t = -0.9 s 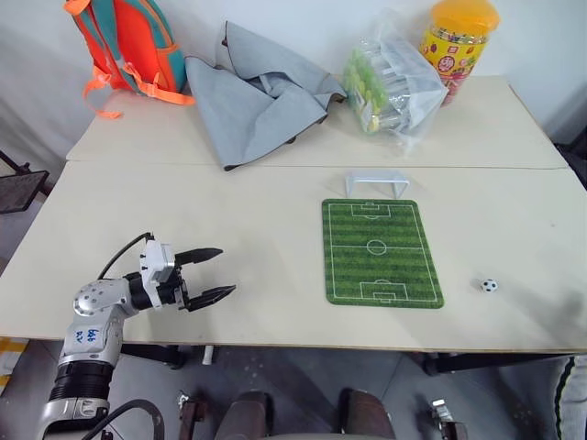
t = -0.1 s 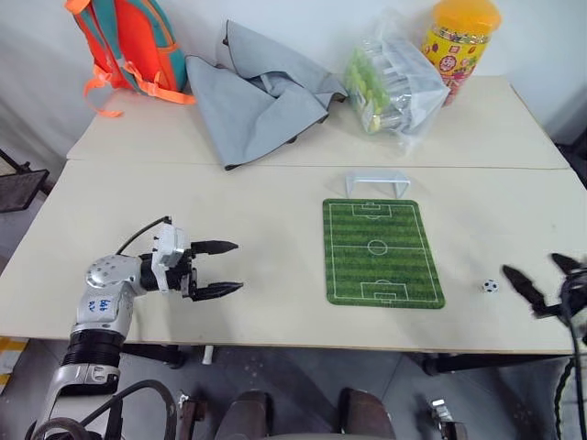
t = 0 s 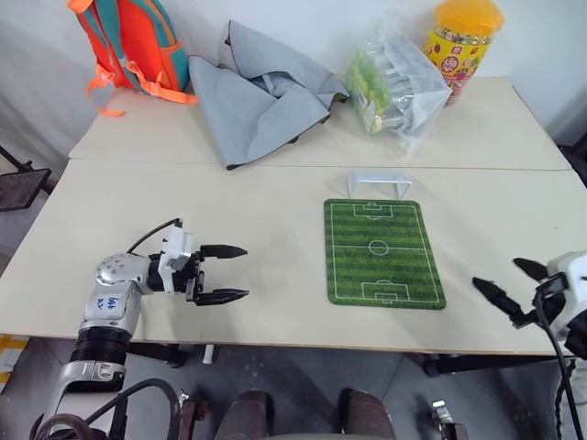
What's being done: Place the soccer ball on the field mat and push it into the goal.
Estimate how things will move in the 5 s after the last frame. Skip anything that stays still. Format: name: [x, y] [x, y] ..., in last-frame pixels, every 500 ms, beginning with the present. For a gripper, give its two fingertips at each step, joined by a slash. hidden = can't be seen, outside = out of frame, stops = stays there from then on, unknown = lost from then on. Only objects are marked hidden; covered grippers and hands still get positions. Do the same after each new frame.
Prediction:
small black-and-white soccer ball: [490, 286] [490, 286] [488, 286] [410, 267] [388, 283] [386, 287] [387, 288] [391, 289] [389, 289] [389, 243] [394, 195]
left gripper: [248, 252]/[249, 292] [249, 259]/[248, 300] [249, 254]/[248, 296] [263, 257]/[261, 300] [257, 273]/[257, 318] [255, 273]/[256, 318] [258, 268]/[260, 312] [262, 263]/[264, 307] [265, 264]/[265, 309] [261, 255]/[261, 301] [258, 235]/[263, 277]
right gripper: [472, 279]/[513, 259] [460, 290]/[494, 272] [467, 287]/[483, 278] [396, 271]/[401, 258] [377, 290]/[379, 275] [375, 294]/[375, 280] [378, 294]/[378, 278] [385, 293]/[385, 273] [389, 304]/[388, 297] [389, 254]/[389, 250] [426, 228]/[426, 223]

